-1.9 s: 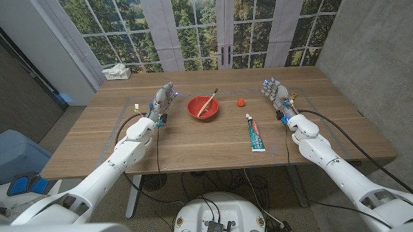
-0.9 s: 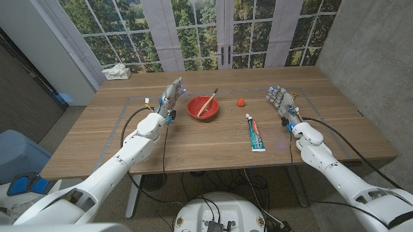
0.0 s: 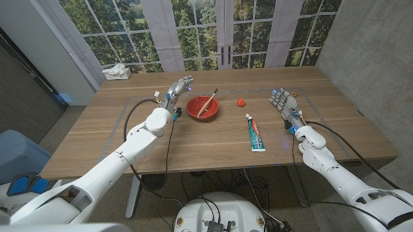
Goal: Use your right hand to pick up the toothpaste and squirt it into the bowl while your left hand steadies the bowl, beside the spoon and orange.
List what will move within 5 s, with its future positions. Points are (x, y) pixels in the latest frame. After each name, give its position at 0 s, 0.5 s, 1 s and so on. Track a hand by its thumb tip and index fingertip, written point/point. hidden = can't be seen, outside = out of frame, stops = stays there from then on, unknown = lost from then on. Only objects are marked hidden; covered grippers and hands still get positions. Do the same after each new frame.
left robot hand: (192, 80)/(190, 76) (197, 81)/(195, 77) (201, 84)/(197, 79) (202, 87)/(199, 81) (203, 89)/(200, 84) (204, 92)/(201, 87) (206, 94)/(202, 90) (207, 96)/(205, 93) (208, 98)/(207, 95) (207, 100)/(209, 96) (206, 102)/(210, 98)
right robot hand: (282, 88)/(275, 91) (284, 90)/(276, 92) (286, 91)/(278, 93) (288, 92)/(280, 94) (289, 93)/(281, 95) (291, 93)/(282, 96) (292, 94)/(284, 97) (293, 95)/(285, 97) (294, 95)/(286, 98) (296, 95)/(288, 97) (298, 95)/(290, 97)

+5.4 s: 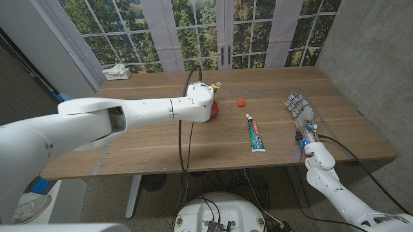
left robot hand: (206, 103)/(210, 99) (206, 104)/(210, 100) (206, 104)/(210, 100) (206, 104)/(210, 101) (207, 103)/(211, 100) (208, 101)/(212, 99) (210, 97)/(213, 96) (211, 95)/(214, 95) (212, 92)/(214, 94) stops
right robot hand: (300, 95)/(292, 96) (302, 96)/(294, 96) (304, 96)/(295, 96) (305, 97)/(296, 97) (305, 97)/(296, 97) (305, 97)/(296, 98) (304, 97)/(295, 98) (302, 97)/(294, 97) (298, 97)/(292, 97) (295, 97)/(291, 96) (289, 99)/(288, 95)

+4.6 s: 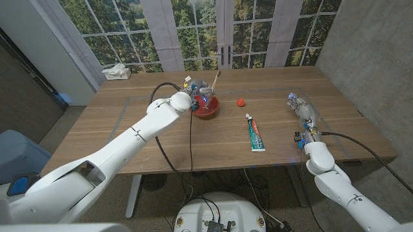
wooden toothbrush: (213, 89) (213, 89) (214, 90) (214, 91) (212, 92) (209, 92) (206, 92) stops
right robot hand: (294, 97)/(290, 96) (288, 99)/(288, 95) (283, 99)/(285, 96) (277, 100)/(281, 97) (271, 104)/(278, 100) (264, 108)/(273, 103) (259, 111)/(270, 105) (254, 113)/(266, 106) (249, 115)/(265, 108) (246, 117)/(264, 110) (245, 119)/(262, 112)

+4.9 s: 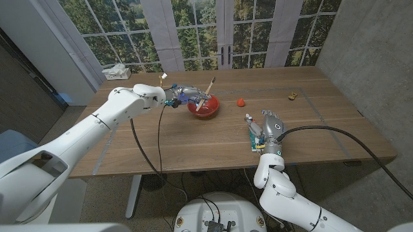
green and red toothpaste tube: (255, 134) (255, 134) (255, 134) (255, 134) (255, 134) (256, 133) (258, 131) (259, 129) (261, 126) (265, 121) (269, 116)
right robot hand: (245, 119)/(262, 111) (245, 122)/(261, 114) (245, 125)/(260, 116) (245, 127)/(259, 117) (246, 130)/(259, 119) (249, 132)/(258, 121) (251, 131)/(257, 121) (251, 130)/(258, 120) (253, 127)/(260, 117) (258, 122)/(264, 112) (262, 117)/(267, 108)

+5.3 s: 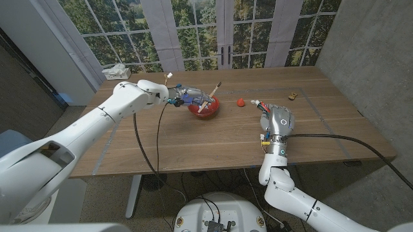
wooden toothbrush: (210, 97) (212, 99) (214, 101) (214, 102) (216, 103) (218, 103) (221, 103) stops
green and red toothpaste tube: (270, 113) (269, 110) (268, 108) (265, 105) (263, 102) (260, 100) (257, 98) (255, 97) stops
left robot hand: (211, 100)/(214, 102) (214, 102)/(216, 104) (215, 104)/(217, 106) (216, 105)/(219, 106) (217, 106)/(221, 107) (220, 106)/(223, 107) (222, 106)/(225, 106) stops
right robot hand: (263, 115)/(268, 105) (264, 112)/(268, 102) (263, 110)/(267, 100) (261, 107)/(263, 97) (259, 104)/(261, 95) (256, 102)/(257, 93) (254, 101)/(254, 91) (251, 100)/(252, 90) stops

